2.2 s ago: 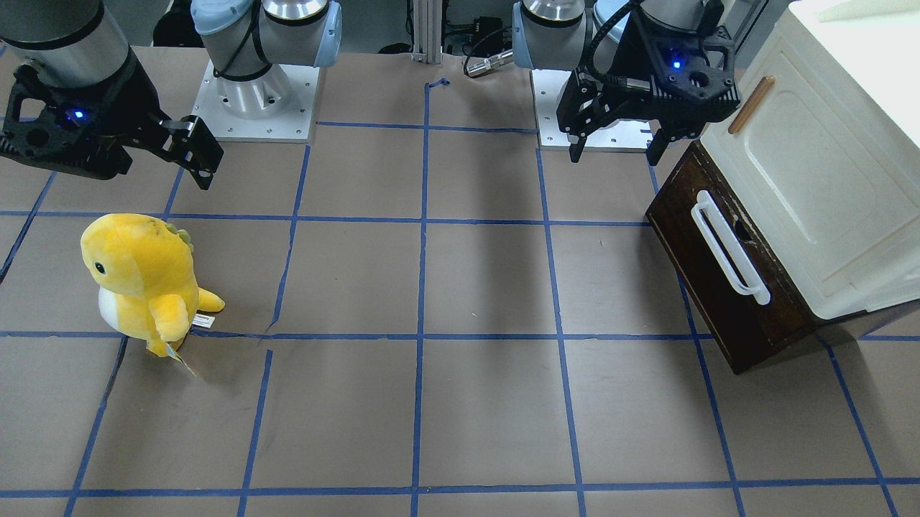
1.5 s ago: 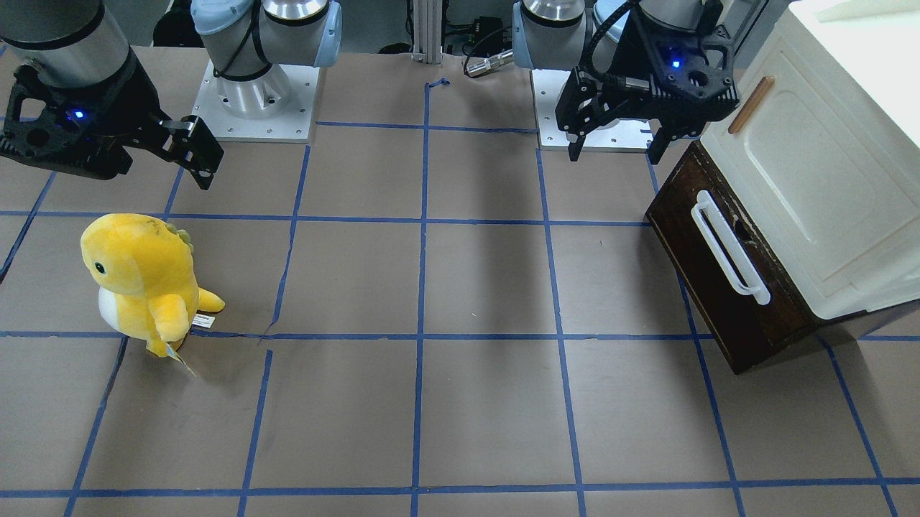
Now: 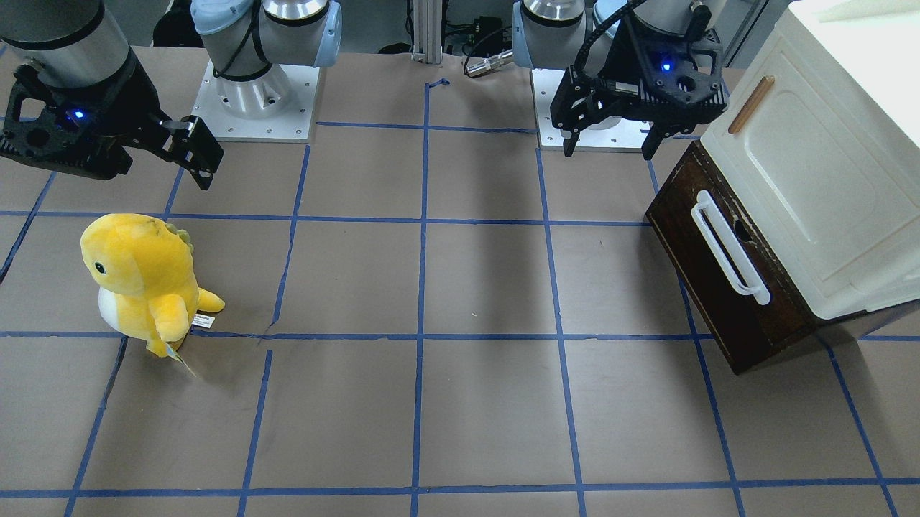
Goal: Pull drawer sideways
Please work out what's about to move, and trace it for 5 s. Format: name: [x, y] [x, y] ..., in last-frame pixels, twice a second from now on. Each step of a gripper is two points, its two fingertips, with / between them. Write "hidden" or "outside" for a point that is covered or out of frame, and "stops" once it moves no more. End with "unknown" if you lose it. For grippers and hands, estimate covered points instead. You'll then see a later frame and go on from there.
robot's left gripper: [641, 157]/[570, 155] [642, 158]/[571, 157] [646, 165]/[576, 166] [627, 181]/[561, 187] [618, 194]/[560, 210] [652, 214]/[601, 232] [693, 231]/[647, 243] [722, 235]/[677, 244] [738, 238]/[697, 246] [727, 241]/[714, 243] [727, 242]/[714, 245]

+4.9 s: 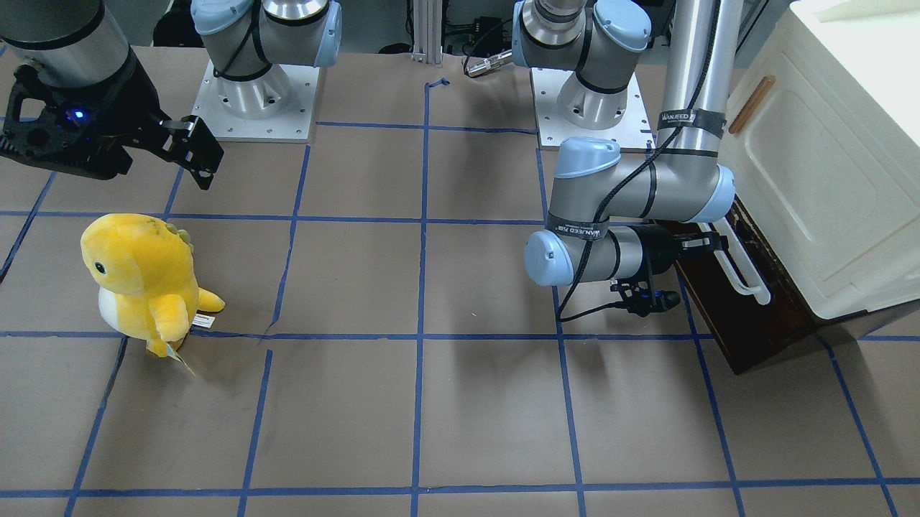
dark brown drawer with white handle: [795, 243] [789, 244] [783, 245] [775, 247] [767, 248] [761, 249] [756, 250] [751, 251] [743, 253] [735, 254] [729, 255]
robot's left gripper: [726, 241]/[714, 244] [723, 244]/[711, 246] [712, 246]/[700, 248] [703, 247]/[691, 249] [691, 247]/[680, 249] [680, 248]/[669, 250] [676, 251]/[665, 253] [674, 256]/[664, 258] [668, 257]/[658, 258] [657, 257]/[647, 258] [647, 256]/[638, 257]

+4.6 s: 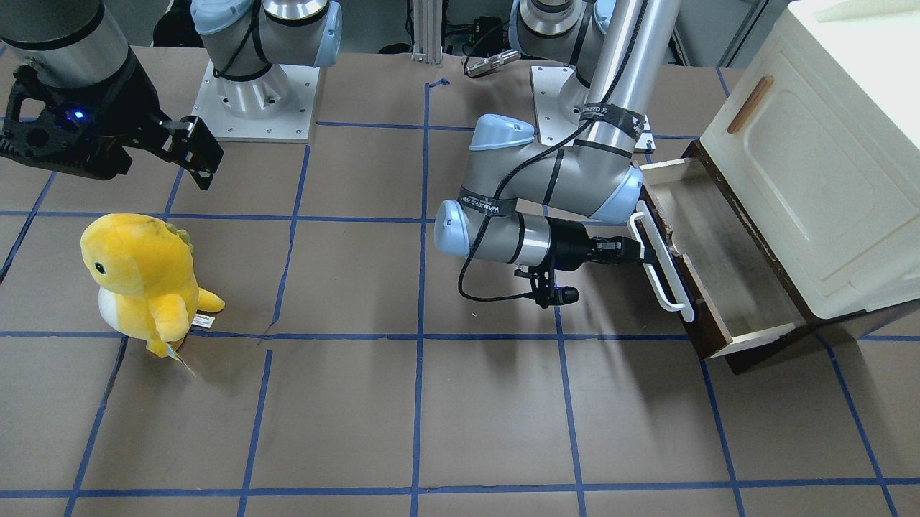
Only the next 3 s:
robot's left gripper: [655, 257]/[646, 258] [646, 256]/[636, 257] [643, 259]/[634, 260] [643, 262]/[631, 264] [632, 240]/[594, 250] [606, 191]/[554, 205] [582, 144]/[518, 152]

